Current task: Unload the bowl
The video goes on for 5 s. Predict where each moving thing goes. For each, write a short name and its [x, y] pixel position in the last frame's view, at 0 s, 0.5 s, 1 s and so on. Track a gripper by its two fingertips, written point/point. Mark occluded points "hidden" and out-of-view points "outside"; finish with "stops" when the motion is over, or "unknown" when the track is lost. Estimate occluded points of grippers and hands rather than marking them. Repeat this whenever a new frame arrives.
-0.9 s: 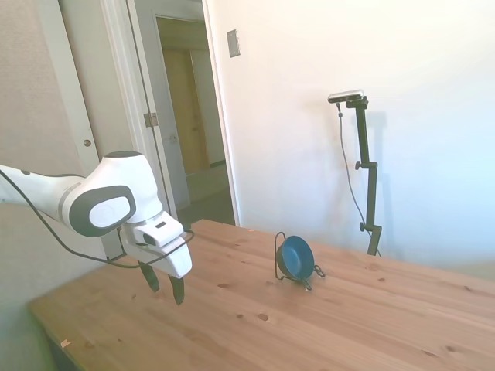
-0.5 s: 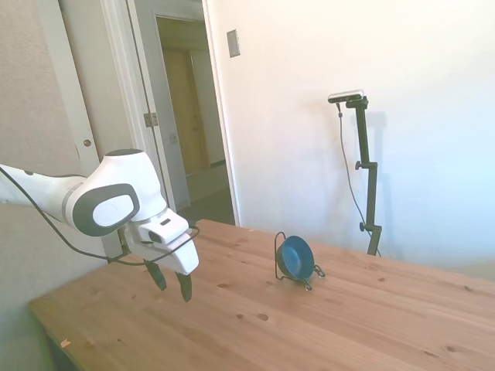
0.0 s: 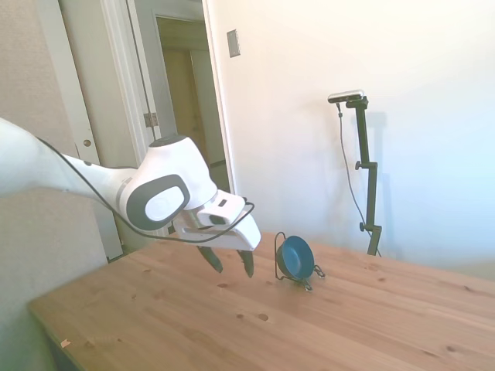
blue bowl: [295, 258] [295, 258] [295, 258] [295, 258] [295, 258] [295, 258] [297, 256] [300, 254] [303, 252] [284, 256] [258, 261]
gripper: [248, 274]/[220, 269] [284, 249]/[254, 249] [295, 248]/[265, 247] [295, 248]/[265, 249] [296, 256]/[267, 256] [294, 253]/[266, 254] [289, 255]/[267, 254] [285, 257]/[276, 256] [281, 252]/[280, 252] [280, 235]/[280, 235] [239, 252]/[239, 252]

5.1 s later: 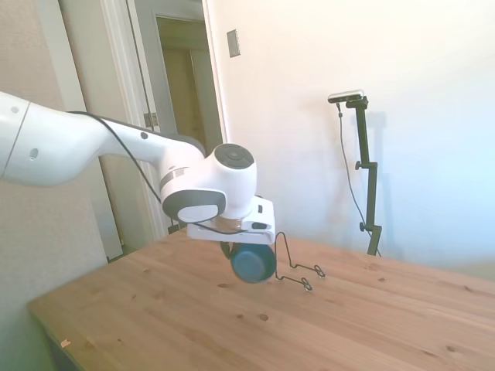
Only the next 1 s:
blue bowl: [253, 262] [240, 282] [240, 290]
gripper: [228, 258]/[228, 258] [212, 280]/[212, 280] [223, 283]/[223, 283]

